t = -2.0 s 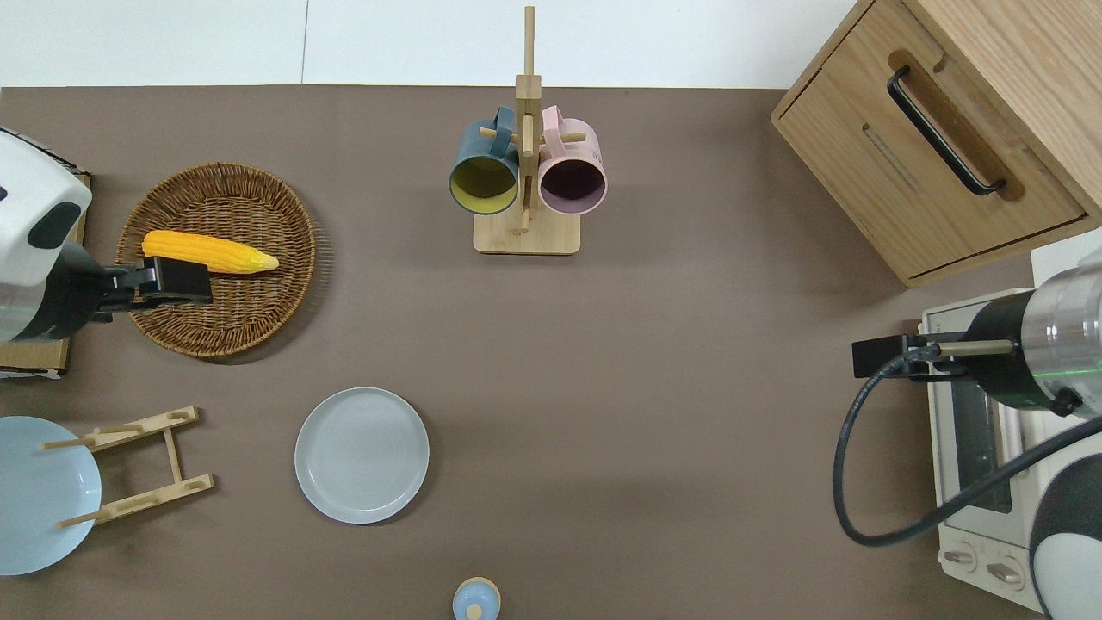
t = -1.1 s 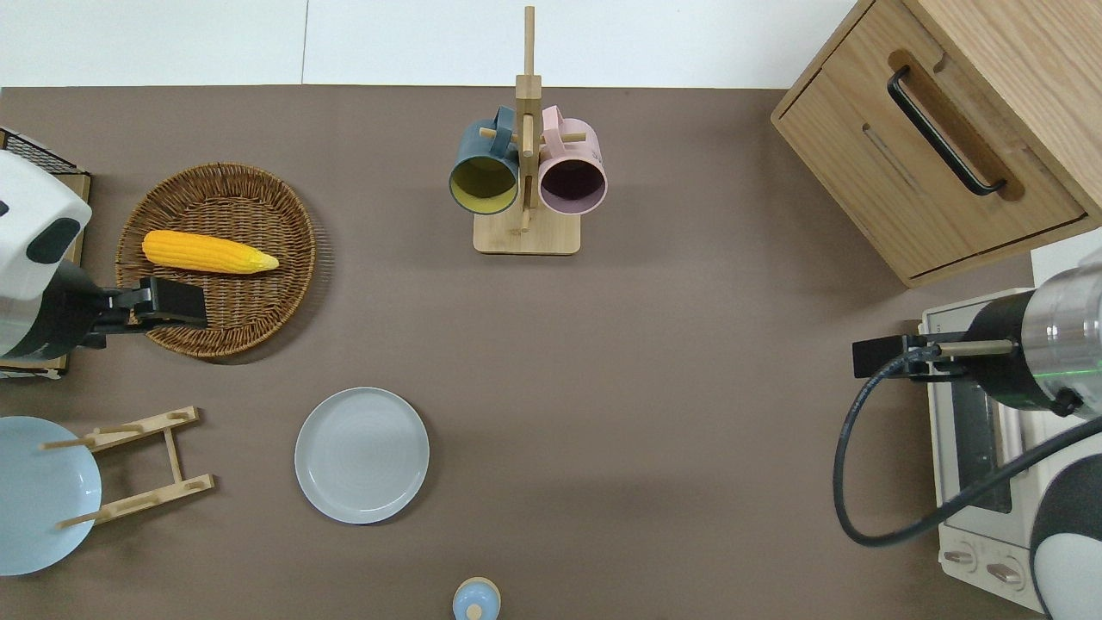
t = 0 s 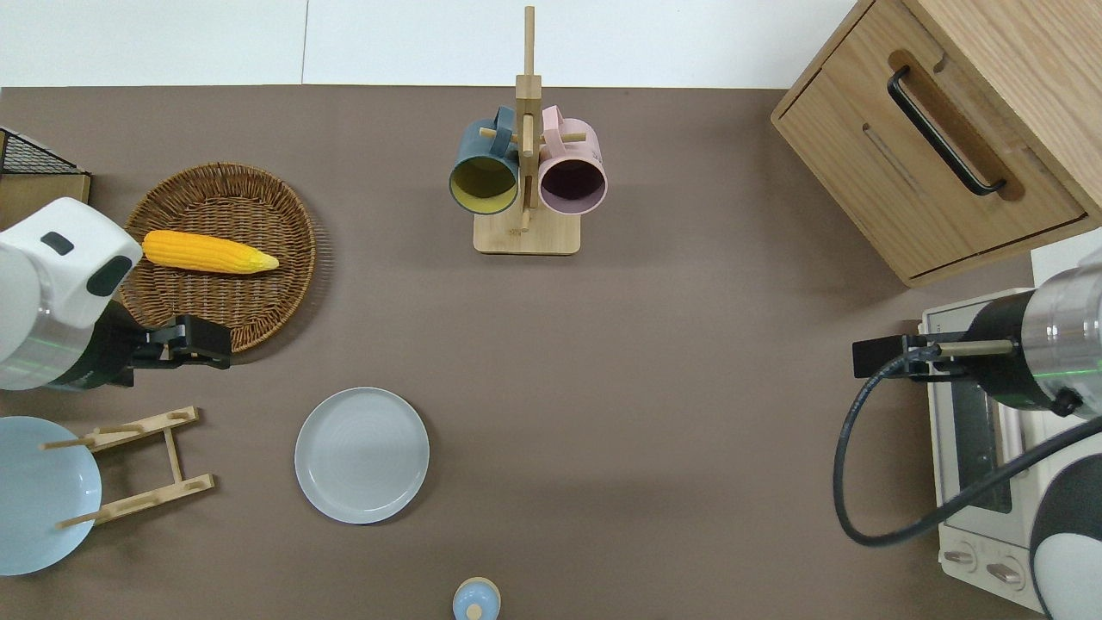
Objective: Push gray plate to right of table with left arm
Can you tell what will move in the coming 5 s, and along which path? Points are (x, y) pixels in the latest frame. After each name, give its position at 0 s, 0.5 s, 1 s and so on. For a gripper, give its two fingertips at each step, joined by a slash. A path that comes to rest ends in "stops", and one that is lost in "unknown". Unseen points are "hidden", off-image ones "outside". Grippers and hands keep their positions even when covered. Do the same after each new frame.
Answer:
robot's left gripper: (238, 387)/(154, 404) (253, 430)/(174, 446) (266, 447)/(193, 461) (271, 451)/(202, 468) (285, 453)/(220, 470) (302, 454)/(240, 471) (309, 452)/(253, 468) (314, 457)/(270, 468) (329, 465)/(289, 475) (313, 470)/(311, 471) (313, 470)/(312, 470)

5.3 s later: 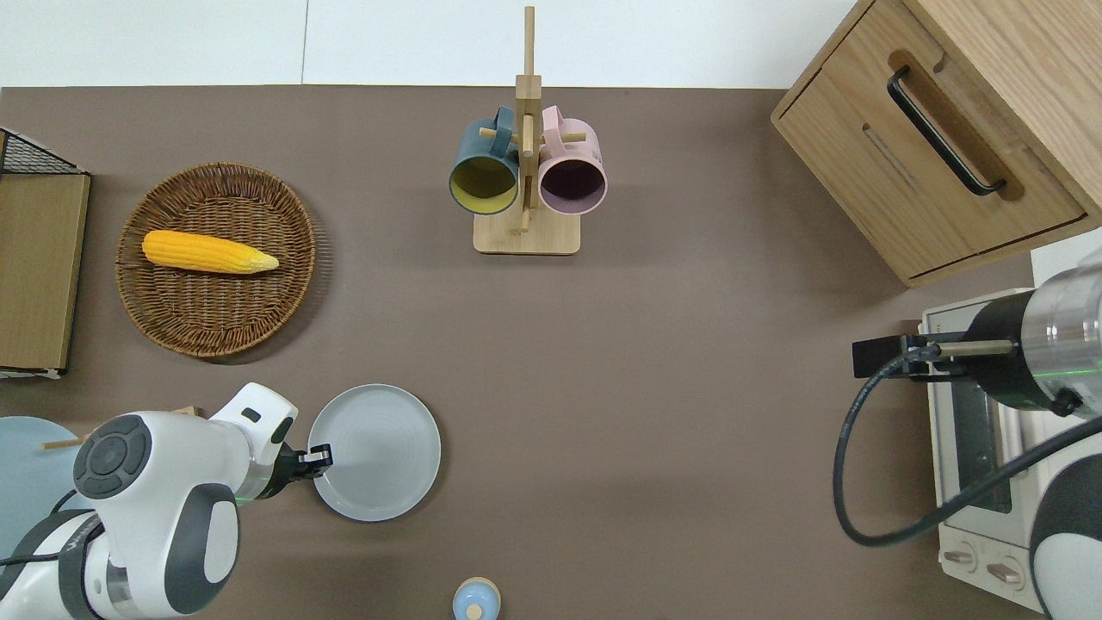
gray plate: (374, 453) (398, 453) (427, 452) (458, 450) (490, 446) (512, 443) (527, 443) (547, 445) (571, 450) (591, 453) (604, 453)
robot's left gripper: (316, 471)/(315, 471) (343, 472)/(342, 473) (381, 474)/(379, 474) (409, 475)/(407, 476) (441, 473)/(439, 474) (456, 473)/(454, 474) (483, 475)/(482, 476) (496, 477)/(495, 478) (516, 478)/(515, 479) (533, 477)/(531, 478) (550, 474)/(548, 475)

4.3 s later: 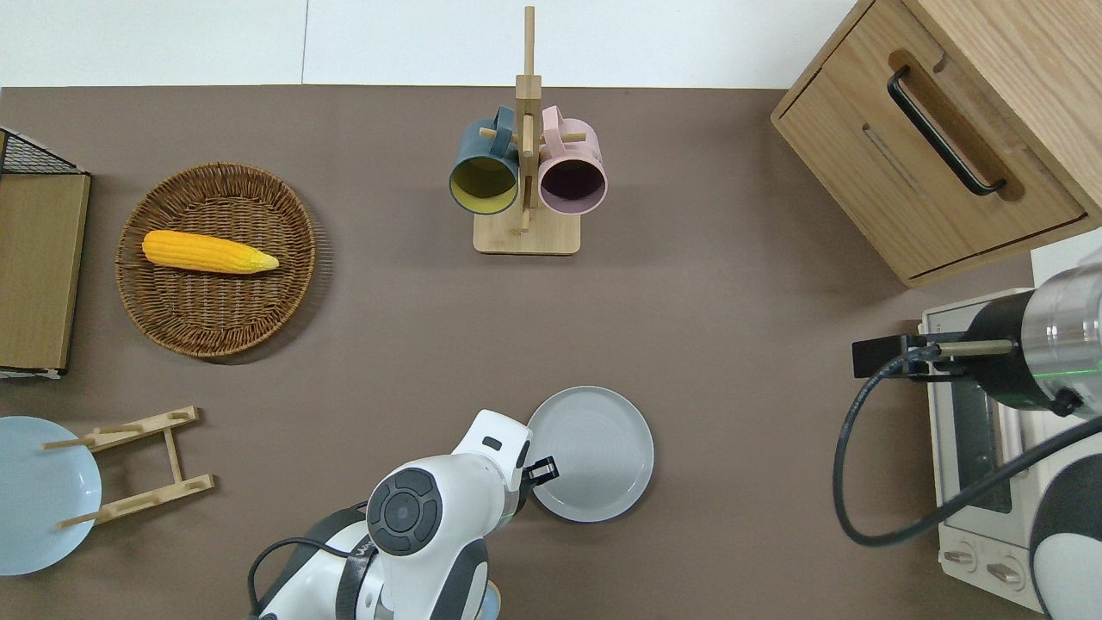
gray plate: (587, 453) (600, 453) (613, 453) (628, 451) (639, 448) stops
robot's left gripper: (531, 478)/(530, 479) (542, 476)/(540, 476) (553, 473)/(551, 474) (566, 470)/(564, 470) (582, 465)/(580, 465) (594, 462)/(577, 467) (604, 459)/(562, 473) (585, 459)/(526, 477) (489, 433)/(423, 446) (388, 397)/(314, 410) (302, 361)/(220, 376)

